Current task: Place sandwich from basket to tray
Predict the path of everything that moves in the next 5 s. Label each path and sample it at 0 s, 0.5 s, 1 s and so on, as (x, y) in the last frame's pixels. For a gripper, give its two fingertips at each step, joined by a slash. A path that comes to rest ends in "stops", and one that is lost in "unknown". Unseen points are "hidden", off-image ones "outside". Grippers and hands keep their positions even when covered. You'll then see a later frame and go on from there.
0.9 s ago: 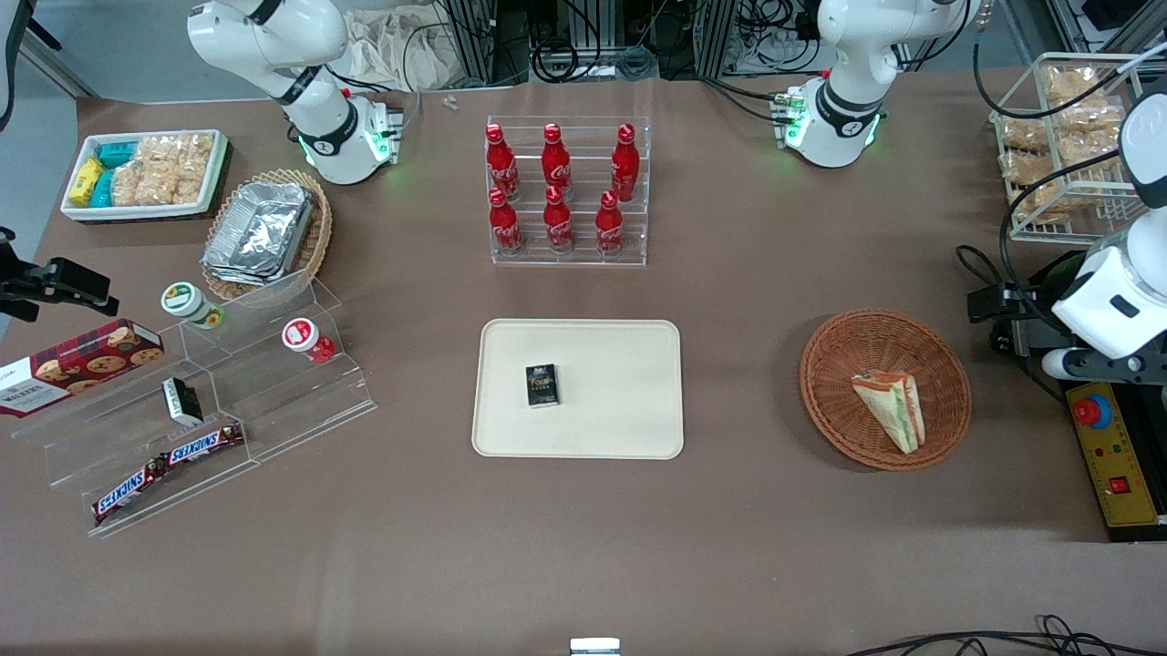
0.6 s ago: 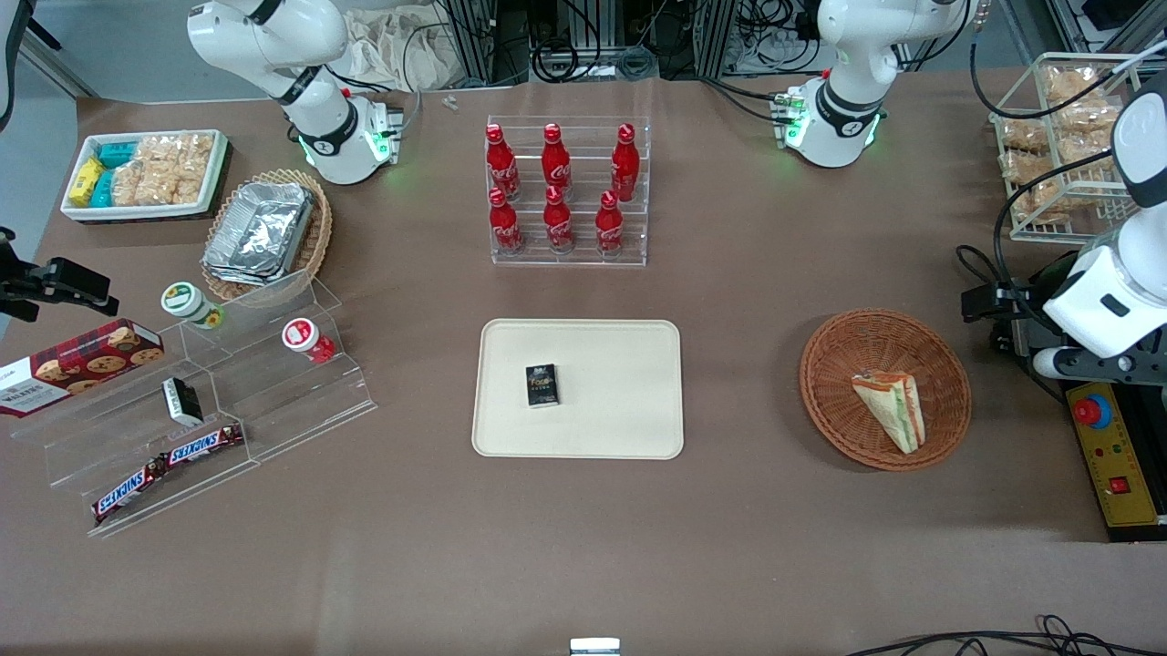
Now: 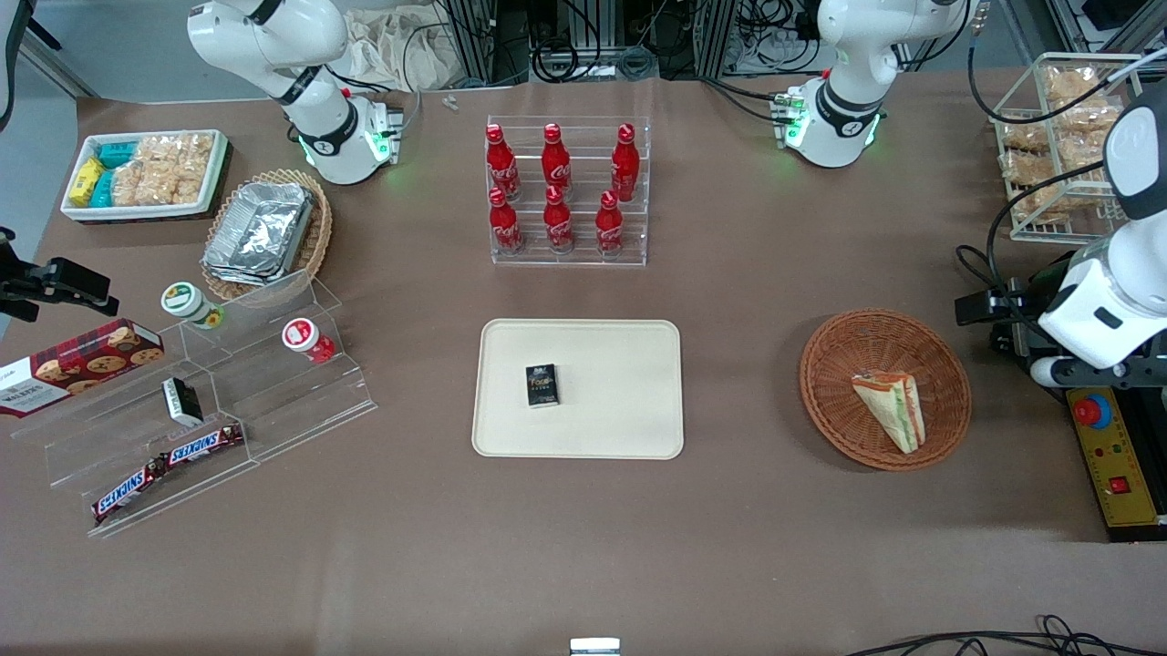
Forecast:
wrapped triangular sandwich: (890, 406) (890, 406) (890, 406) (890, 406) (890, 406) (892, 407) (868, 388) (781, 360) (690, 361) (662, 370) (655, 370)
gripper: (961, 330)/(1032, 329) (932, 378)/(987, 353) (894, 405)/(936, 377) (900, 405)/(940, 376) (887, 411)/(923, 380) (891, 407)/(908, 392) (894, 389)/(902, 383) (763, 339)/(773, 335) (673, 337)/(681, 336) (644, 362)/(668, 359) (663, 369)/(714, 359)

